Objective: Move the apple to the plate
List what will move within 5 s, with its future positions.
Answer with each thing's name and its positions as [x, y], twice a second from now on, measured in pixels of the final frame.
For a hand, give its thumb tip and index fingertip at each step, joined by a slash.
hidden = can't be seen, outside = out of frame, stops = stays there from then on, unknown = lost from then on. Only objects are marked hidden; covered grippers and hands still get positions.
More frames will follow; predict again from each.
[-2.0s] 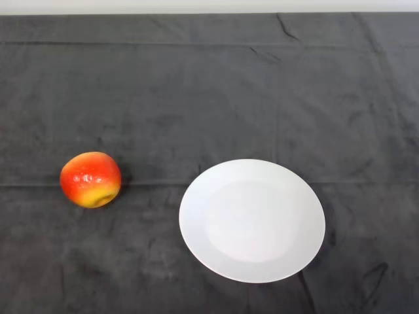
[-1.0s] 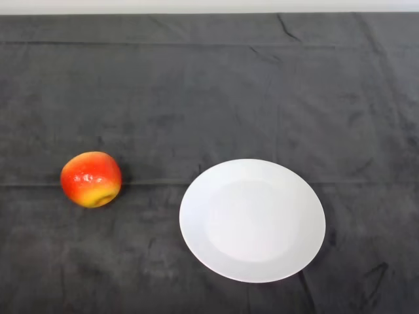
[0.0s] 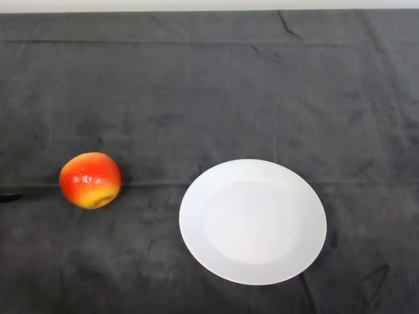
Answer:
red and yellow apple: [90, 180] [90, 180] [94, 178] [107, 178] [109, 177] [115, 158] [152, 124] [223, 168] [245, 196] [245, 203] [246, 201]
black robot hand: [23, 195]/[0, 72] [73, 207]/[14, 71] [119, 219]/[77, 94] [132, 232]/[105, 111] [136, 209]/[138, 147] [143, 192]/[145, 130] [175, 161]/[182, 91] [244, 207]/[261, 137] [262, 237]/[287, 168] [261, 249]/[282, 156] [260, 253]/[274, 129]

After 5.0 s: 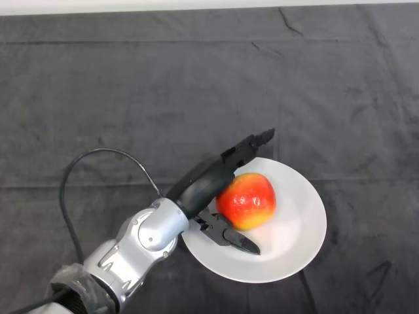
red and yellow apple: [246, 201] [237, 201] [242, 201] [245, 199] stops
black robot hand: [260, 253]/[274, 129] [229, 247]/[247, 115] [172, 211]/[176, 65] [96, 188]/[67, 40] [41, 184]/[0, 39] outside outside outside outside outside outside

